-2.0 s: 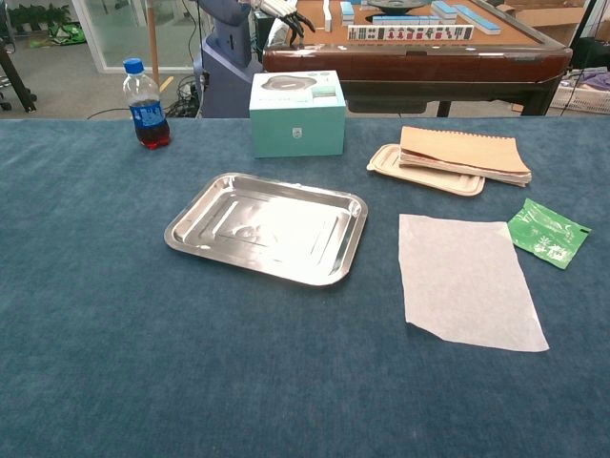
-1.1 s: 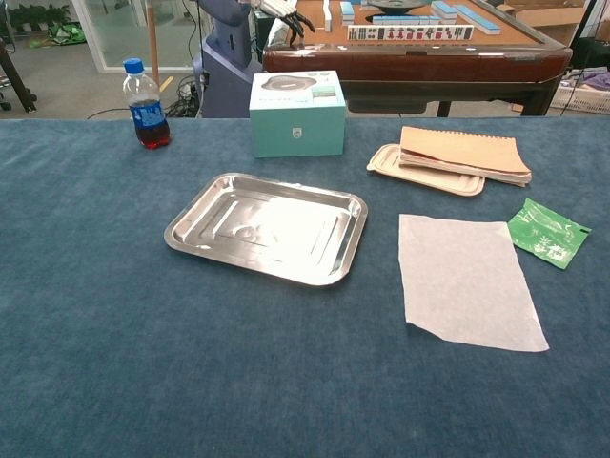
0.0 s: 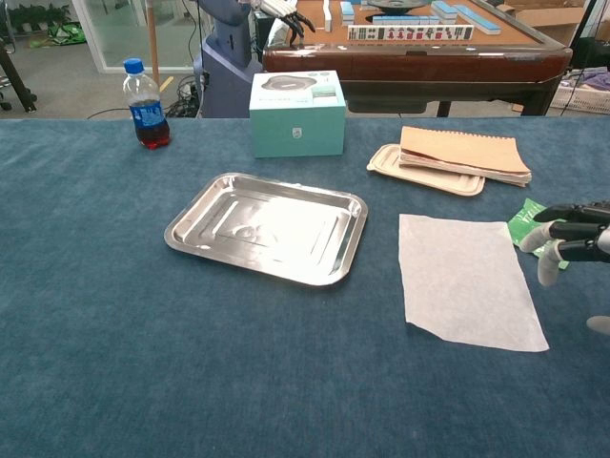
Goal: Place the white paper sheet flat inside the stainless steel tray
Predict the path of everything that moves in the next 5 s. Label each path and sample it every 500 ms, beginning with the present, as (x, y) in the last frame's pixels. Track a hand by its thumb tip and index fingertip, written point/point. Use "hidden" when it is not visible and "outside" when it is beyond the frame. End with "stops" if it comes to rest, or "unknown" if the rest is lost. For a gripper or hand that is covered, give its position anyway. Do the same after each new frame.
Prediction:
white paper sheet: (465, 281) (465, 281) (465, 281) (463, 279) (453, 268) (439, 250) (425, 184) (331, 171) (284, 177) (292, 213) (304, 223)
silver five-fingered robot hand: (588, 323)/(546, 281) (569, 338)/(528, 301) (553, 334)/(515, 298) (539, 327)/(502, 298) (513, 296)/(491, 288) (488, 243)/(481, 243) (447, 136)/(440, 134) (336, 96)/(330, 88) (293, 120)/(286, 113) (320, 176)/(313, 176) (343, 193)/(335, 192)

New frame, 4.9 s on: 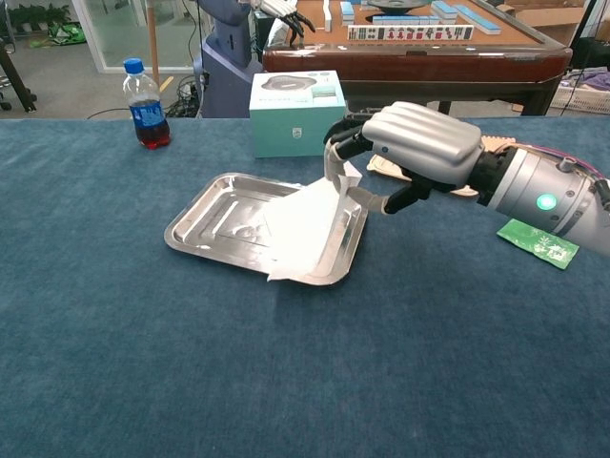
white paper sheet: (308, 222) (289, 226) (277, 231) (276, 231) (280, 215) (277, 220) (277, 220) (277, 220) (277, 220) (277, 220) (270, 222)
silver five-fingered robot hand: (347, 191)/(339, 191) (325, 200)/(318, 199) (314, 207)/(306, 206) (316, 208)/(303, 204) (333, 197)/(295, 168) (360, 180)/(311, 122) (363, 128)/(308, 114) (357, 141)/(313, 145) (332, 172)/(304, 186) (321, 177)/(298, 188) (304, 184)/(284, 194)

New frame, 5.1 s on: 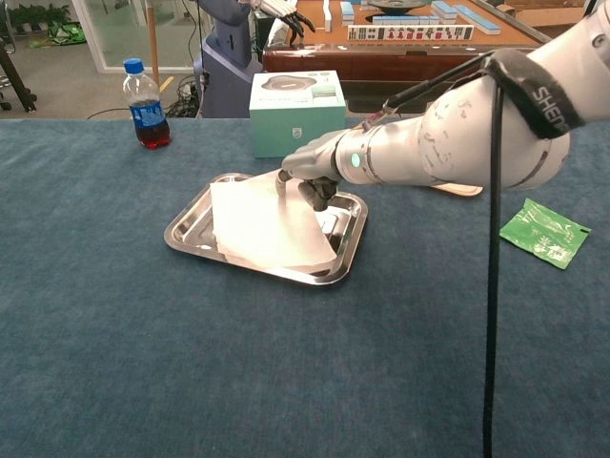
white paper sheet: (268, 222) (245, 226) (241, 227) (244, 227) (254, 225) (261, 224) (264, 223) stops
silver five-fingered robot hand: (300, 185)/(281, 196) (277, 192)/(258, 202) (264, 218)/(234, 232) (305, 246)/(270, 261) (341, 245)/(305, 261) (362, 235)/(327, 250) (369, 220)/(338, 236) (356, 204)/(326, 218) (325, 182)/(293, 195) (294, 212)/(261, 225) (310, 232)/(275, 247)

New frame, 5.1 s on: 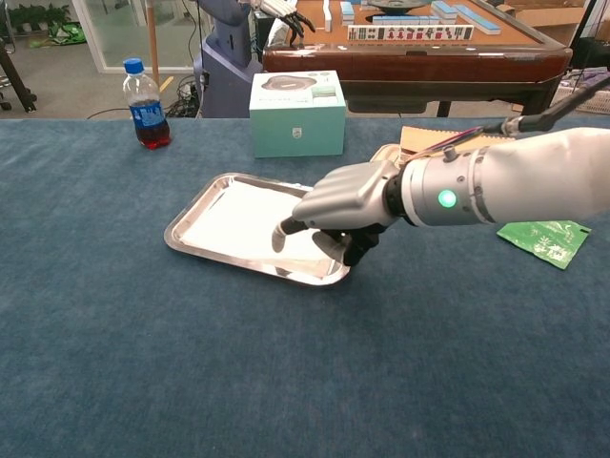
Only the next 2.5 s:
silver five-fingered robot hand: (314, 236)/(277, 251) (332, 247)/(294, 262) (342, 245)/(303, 260) (374, 200)/(323, 202) (495, 132)/(431, 101) outside

